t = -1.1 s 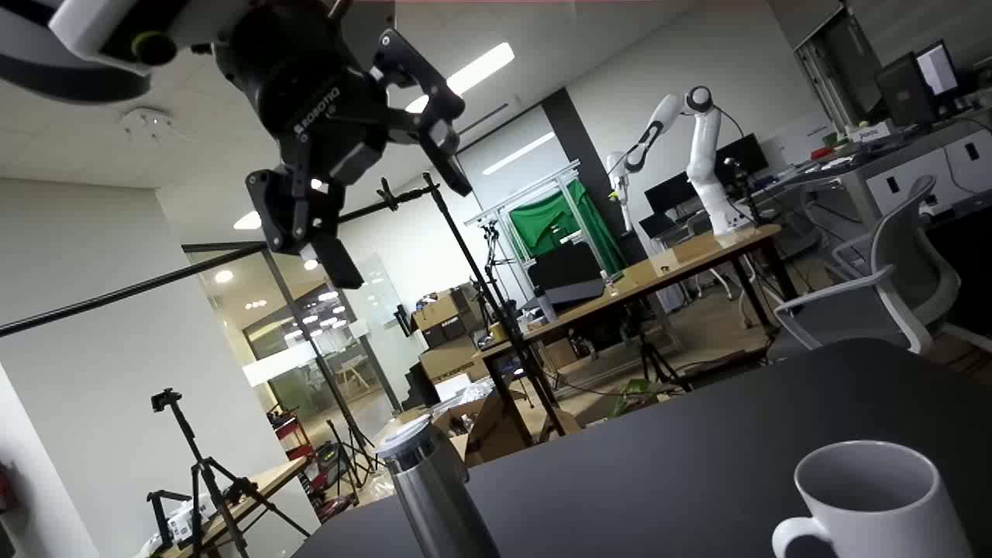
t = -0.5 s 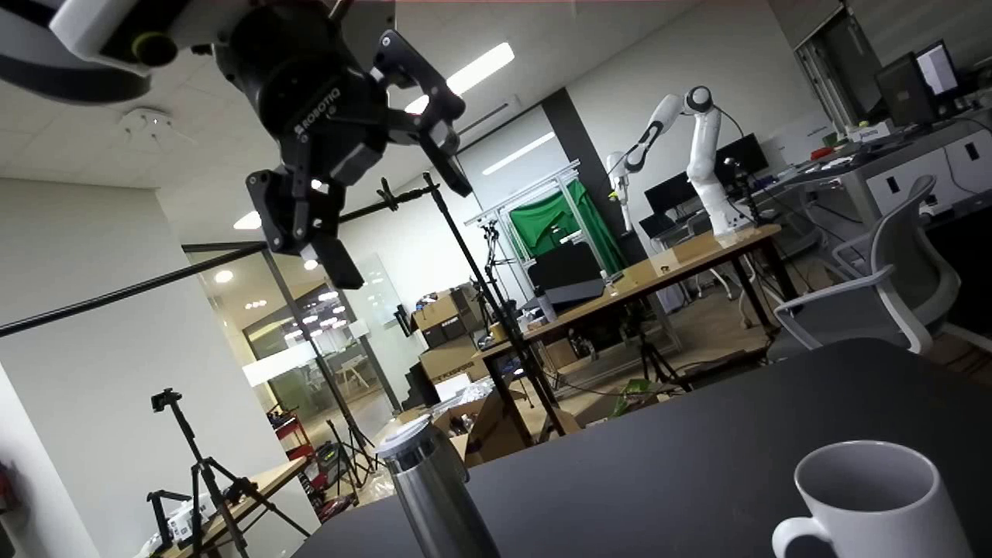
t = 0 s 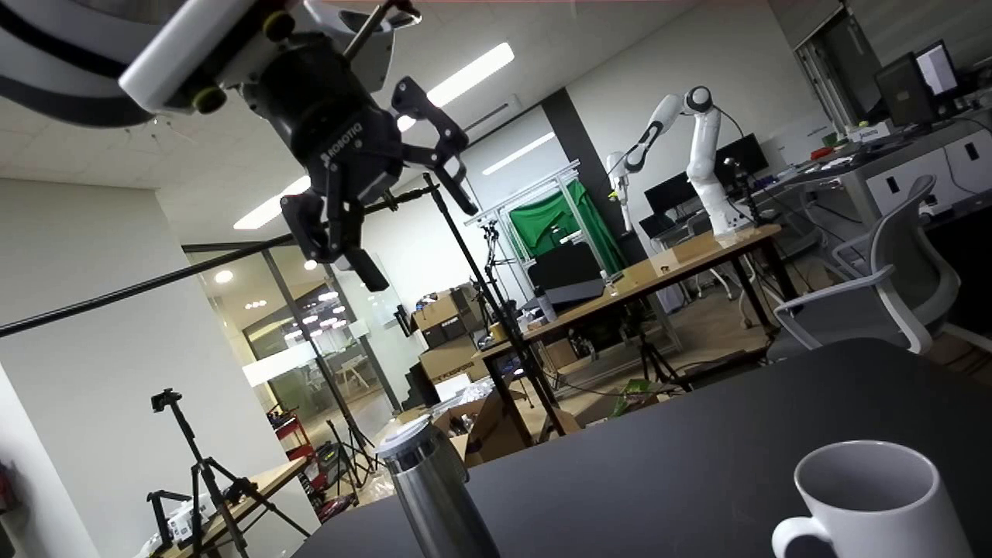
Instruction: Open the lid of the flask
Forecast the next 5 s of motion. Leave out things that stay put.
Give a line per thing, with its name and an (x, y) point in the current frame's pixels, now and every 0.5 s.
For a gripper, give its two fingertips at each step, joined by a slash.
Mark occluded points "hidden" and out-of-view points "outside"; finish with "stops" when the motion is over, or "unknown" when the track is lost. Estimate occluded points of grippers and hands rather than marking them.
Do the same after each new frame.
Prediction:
black two-finger gripper: (380, 288)/(473, 212) (390, 314)/(441, 277) (395, 348)/(417, 323) (391, 384)/(404, 377) (386, 409)/(396, 414) (383, 425)/(388, 423) (383, 432)/(387, 429) (383, 437)/(387, 434) (384, 441)/(389, 438) (380, 434)/(392, 429) (371, 385)/(411, 369)

